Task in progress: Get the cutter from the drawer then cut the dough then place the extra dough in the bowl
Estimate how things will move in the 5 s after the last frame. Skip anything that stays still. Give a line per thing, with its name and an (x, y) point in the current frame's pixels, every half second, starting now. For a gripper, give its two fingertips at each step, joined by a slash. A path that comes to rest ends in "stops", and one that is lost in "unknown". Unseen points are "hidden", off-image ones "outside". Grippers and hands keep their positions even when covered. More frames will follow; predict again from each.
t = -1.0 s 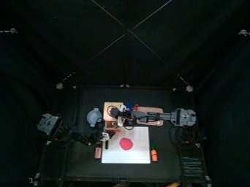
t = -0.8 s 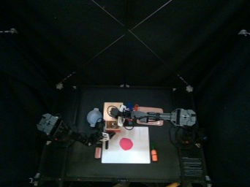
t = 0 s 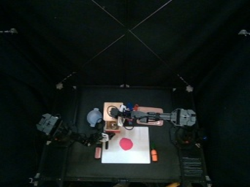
left gripper: (115, 134)/(114, 133) (116, 137)/(114, 135) (111, 142)/(111, 140) (108, 132)/(107, 128) (104, 124)/(103, 118) (103, 121)/(101, 115) (102, 120)/(100, 114) stops
right gripper: (116, 112)/(115, 118) (116, 112)/(115, 118) (115, 112)/(115, 118) (114, 118)/(114, 123) (113, 123)/(113, 128) (113, 124)/(113, 129) (112, 125)/(112, 130) (113, 126)/(113, 129) (115, 125)/(115, 127) (116, 124)/(116, 126) (118, 122)/(118, 124)

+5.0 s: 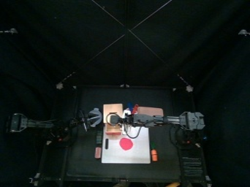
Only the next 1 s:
metal dough cutter: hidden (135, 137) (140, 141)
left gripper: (101, 119)/(99, 114) (100, 114)/(98, 109) (100, 110)/(97, 107)
right gripper: (118, 122)/(118, 124) (133, 134)/(134, 136) (139, 138)/(139, 140)

